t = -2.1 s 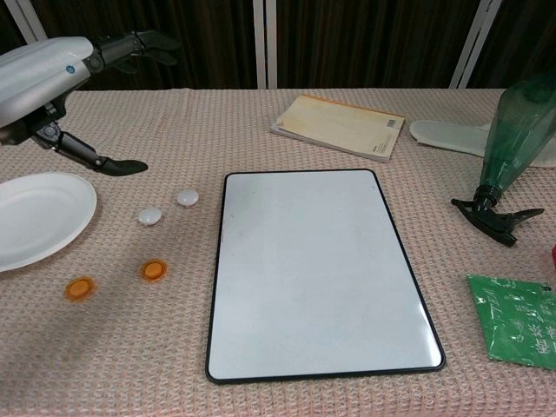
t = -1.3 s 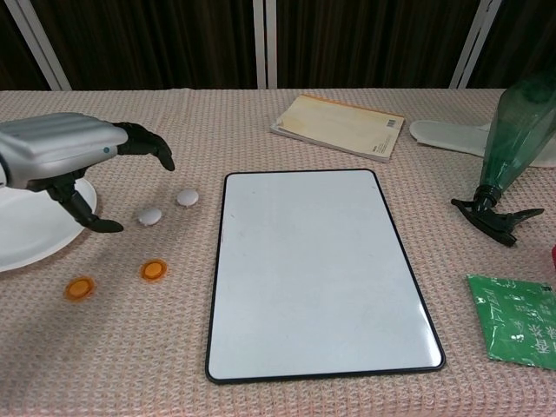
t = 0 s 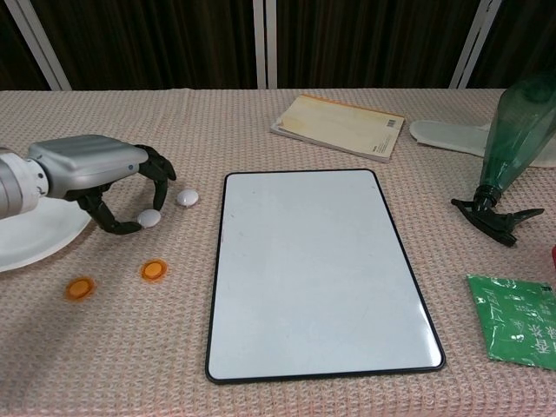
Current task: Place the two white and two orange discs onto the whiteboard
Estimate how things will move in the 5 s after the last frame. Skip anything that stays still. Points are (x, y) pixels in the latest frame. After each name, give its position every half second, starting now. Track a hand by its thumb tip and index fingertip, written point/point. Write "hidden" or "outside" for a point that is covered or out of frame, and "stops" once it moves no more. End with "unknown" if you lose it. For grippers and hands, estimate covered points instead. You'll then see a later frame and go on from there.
white disc: (149, 218) (155, 214) (245, 197) (283, 205) (292, 206) stops
white disc: (188, 197) (188, 197) (188, 197) (188, 197) (188, 197) (188, 197) (187, 198) (185, 200) (189, 199) (219, 186) (275, 187)
silver robot hand with black fingers: (141, 227)/(157, 209) (148, 222)/(163, 205) (236, 206)/(253, 189) (276, 212)/(290, 195) (272, 203)/(295, 179) (218, 192)/(252, 160) (170, 199)/(193, 176) (175, 208)/(192, 191) (183, 206)/(196, 191) (214, 194)/(226, 179) (270, 195)/(282, 180)

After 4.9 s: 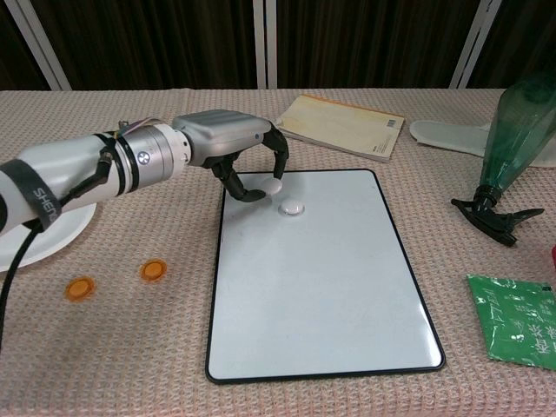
white disc: (270, 186) (290, 190) stops
silver robot hand with black fingers: (265, 194)/(277, 178) (284, 198)/(297, 184) (285, 197)/(299, 183) (284, 198)/(298, 185) (285, 199)/(301, 185) (282, 195)/(303, 179) (184, 182)/(213, 148) (56, 275)/(89, 235) (65, 300)/(104, 254) (67, 309)/(101, 269) (69, 307)/(93, 277)

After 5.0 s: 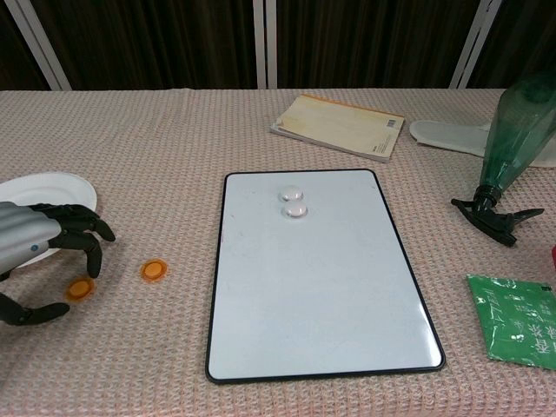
orange disc: (80, 288) (83, 277) (166, 188) (227, 188) (252, 190) (258, 192) stops
silver robot hand with black fingers: (69, 307)/(93, 277) (75, 290)/(96, 266) (159, 199)/(176, 179) (221, 197)/(235, 180) (247, 199)/(259, 183) (252, 200)/(267, 182) (237, 204)/(264, 175) (171, 216)/(204, 180) (118, 267)/(158, 229) (127, 288)/(161, 255) (144, 288)/(171, 260)

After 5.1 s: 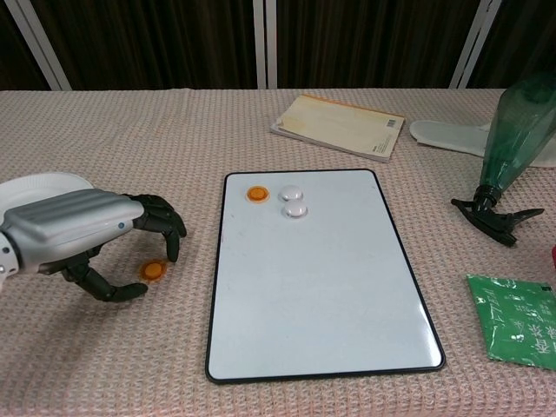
orange disc: (154, 270) (153, 270) (151, 267) (190, 232) (259, 196) (269, 200) (267, 204) (264, 207) stops
silver robot hand with black fingers: (147, 288)/(173, 261) (149, 285)/(169, 265) (149, 281)/(166, 262) (188, 247)/(206, 228) (257, 209)/(273, 193) (268, 210)/(281, 197) (266, 214)/(279, 201) (263, 217)/(275, 204) (259, 218)/(273, 203) (256, 216)/(278, 194) (239, 211)/(271, 183)

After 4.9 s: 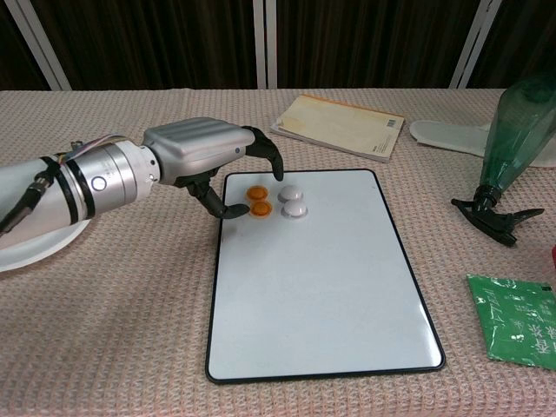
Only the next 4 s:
silver robot hand with black fingers: (249, 208)/(280, 180) (213, 216)/(251, 192) (197, 215)/(248, 195) (228, 223)/(281, 196) (228, 232)/(281, 209) (225, 234)/(274, 214) (225, 228)/(274, 208) (202, 201)/(248, 163) (85, 210)/(105, 122)

